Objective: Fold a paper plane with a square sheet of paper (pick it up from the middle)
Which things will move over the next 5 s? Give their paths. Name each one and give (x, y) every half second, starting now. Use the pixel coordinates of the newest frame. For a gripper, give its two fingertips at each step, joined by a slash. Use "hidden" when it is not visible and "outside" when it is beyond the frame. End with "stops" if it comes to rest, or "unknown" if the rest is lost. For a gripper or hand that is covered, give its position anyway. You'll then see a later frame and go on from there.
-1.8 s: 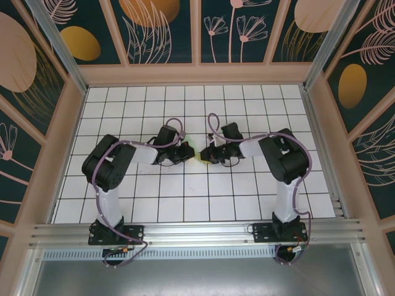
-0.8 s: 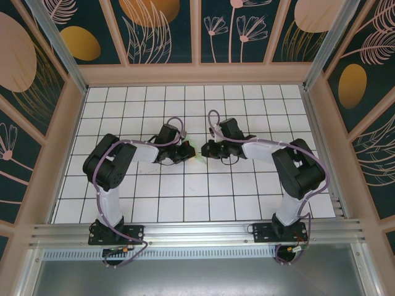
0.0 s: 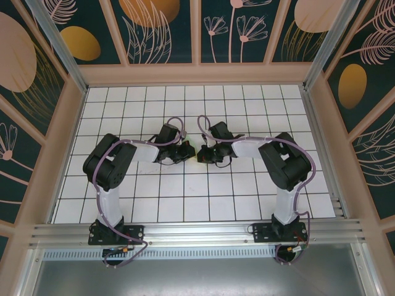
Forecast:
robot's left gripper: (195, 155)/(195, 154) (194, 155)/(195, 154) (194, 155)/(195, 154) (194, 155)/(195, 154) (194, 155)/(195, 154) (195, 155)/(195, 154) (194, 154)/(195, 154) (187, 148)/(189, 148) (180, 142)/(181, 141) (171, 137)/(172, 137) (174, 134)/(176, 133)
robot's right gripper: (199, 160)/(199, 160) (199, 161)/(199, 161) (202, 162)/(202, 162) (203, 161)/(203, 161) (205, 164)/(205, 164) (201, 160)/(201, 160) (202, 163)/(202, 163) stops

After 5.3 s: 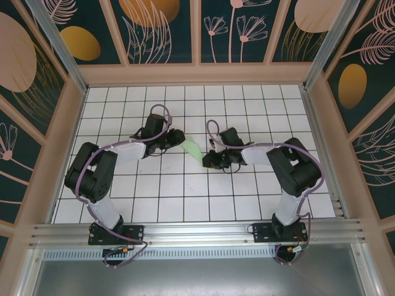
green folded paper plane: (192, 149) (192, 149) (192, 149) (190, 151) (189, 152) (189, 152) (189, 152) (191, 152) (198, 146) (209, 145) (208, 152)
robot's left gripper: (180, 139)/(184, 137) (171, 140)/(180, 136) (171, 144)/(180, 139) (175, 154)/(183, 147) (177, 155)/(185, 149) (178, 155)/(188, 150) (182, 151)/(192, 148) (182, 150)/(186, 149) (190, 139)/(191, 139) (204, 139)/(205, 139) (200, 148)/(200, 147)
robot's right gripper: (202, 165)/(204, 165) (201, 149)/(208, 150) (194, 154)/(198, 154) (188, 161)/(192, 161) (186, 162)/(190, 161) (200, 152)/(211, 152) (215, 146)/(227, 149) (216, 145)/(229, 148) (217, 141)/(229, 145) (220, 140)/(227, 144) (211, 149)/(216, 151)

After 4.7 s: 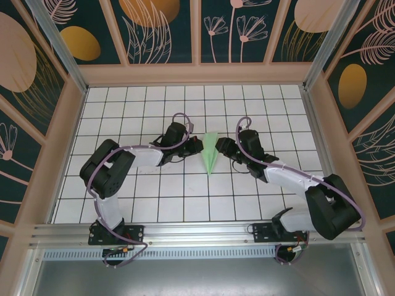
green folded paper plane: (210, 150) (207, 152) (204, 154) (202, 155) (202, 155) (202, 155) (203, 151) (204, 147) (204, 142) (205, 136) (205, 130)
robot's left gripper: (203, 146)/(203, 146) (199, 149)/(199, 148) (196, 151)/(197, 151) (195, 152)/(195, 152) (195, 152)/(195, 152) (195, 152)/(195, 152) (195, 152)/(195, 152) (181, 146)/(189, 142) (170, 145)/(181, 140) (169, 146)/(181, 141) (159, 147)/(176, 139)
robot's right gripper: (218, 142)/(223, 145) (207, 151)/(212, 153) (204, 155)/(211, 158) (202, 155)/(209, 158) (200, 162)/(207, 164) (199, 161)/(206, 163) (203, 160)/(207, 161) (205, 153)/(205, 153) (203, 147)/(208, 147) (205, 148)/(206, 148) (208, 135)/(208, 135)

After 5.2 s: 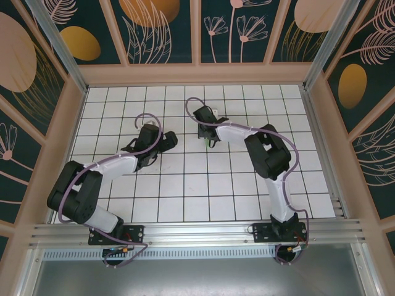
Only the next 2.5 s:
robot's left gripper: (155, 145)/(172, 138) (153, 147)/(171, 140) (129, 129)/(148, 119) (91, 147)/(111, 133) (96, 141)/(118, 133) (102, 138)/(124, 133)
robot's right gripper: (209, 131)/(209, 131) (206, 127)/(210, 127) (227, 99)/(248, 105) (283, 133)/(302, 145) (274, 135)/(295, 143) (273, 131)/(294, 138)

